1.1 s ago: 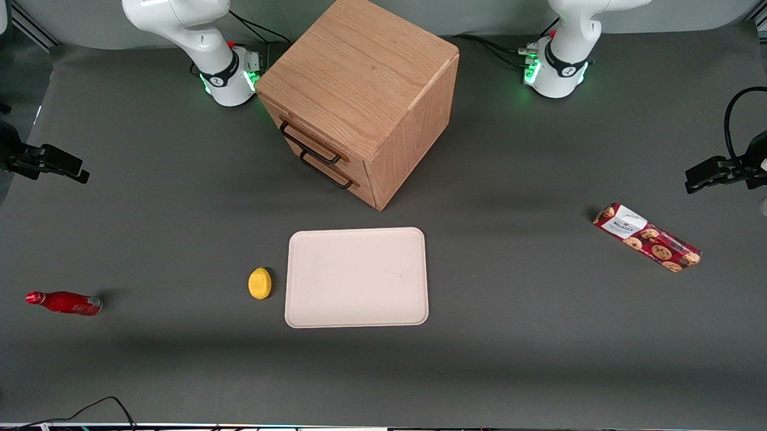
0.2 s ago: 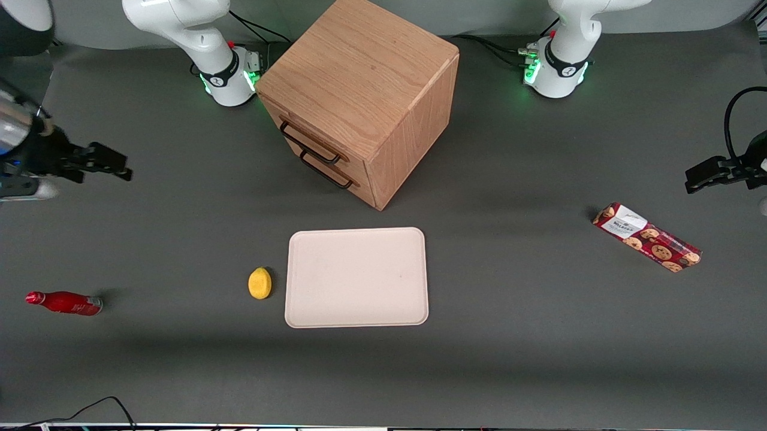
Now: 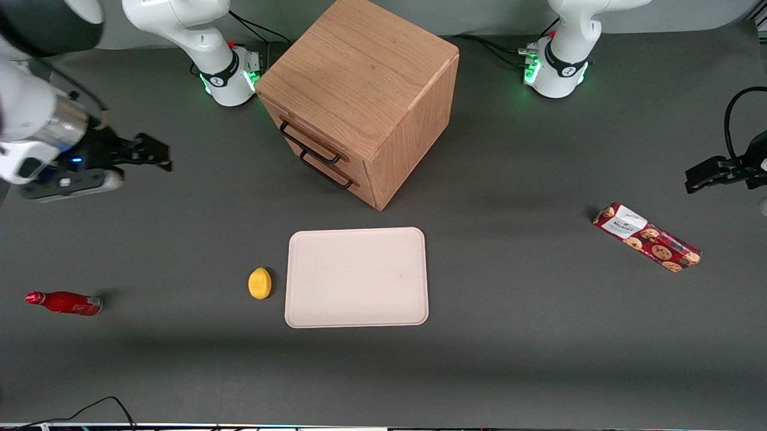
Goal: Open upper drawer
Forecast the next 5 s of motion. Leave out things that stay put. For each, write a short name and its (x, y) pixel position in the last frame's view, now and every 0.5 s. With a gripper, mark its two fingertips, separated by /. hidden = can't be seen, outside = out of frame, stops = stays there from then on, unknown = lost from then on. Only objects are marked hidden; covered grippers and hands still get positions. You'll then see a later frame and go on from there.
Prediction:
wooden upper drawer with black handle: (354, 101) (354, 101) (354, 101) (354, 101) (354, 101) (354, 101) (353, 101) (352, 103) (350, 105) (345, 110) (338, 118)
gripper: (125, 176)/(169, 168) (182, 176)/(215, 148) (241, 173)/(269, 141) (266, 170)/(290, 140) (281, 171)/(303, 141) (288, 174)/(309, 145) (292, 177)/(313, 148) (294, 181)/(315, 153) (292, 184)/(314, 156) (287, 189)/(309, 161) (280, 201)/(303, 174)

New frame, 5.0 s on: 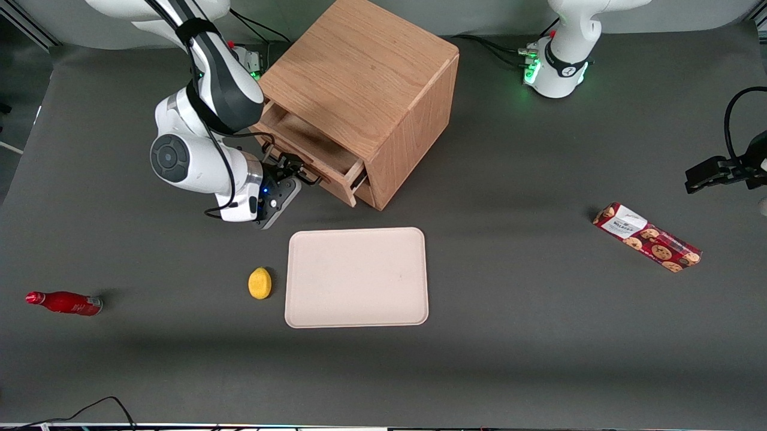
wooden upper drawer with black handle: (338, 119) (330, 128) (321, 138) (311, 149) (305, 156) (300, 163) (294, 169) (289, 174) stops
gripper: (280, 201)/(303, 174) (272, 212)/(295, 185) (262, 226)/(286, 199) (248, 236)/(274, 210) (242, 245)/(268, 218) (235, 251)/(262, 225) (225, 258)/(252, 232) (222, 263)/(249, 237) (221, 265)/(248, 239) (219, 265)/(247, 239) (209, 260)/(237, 232)

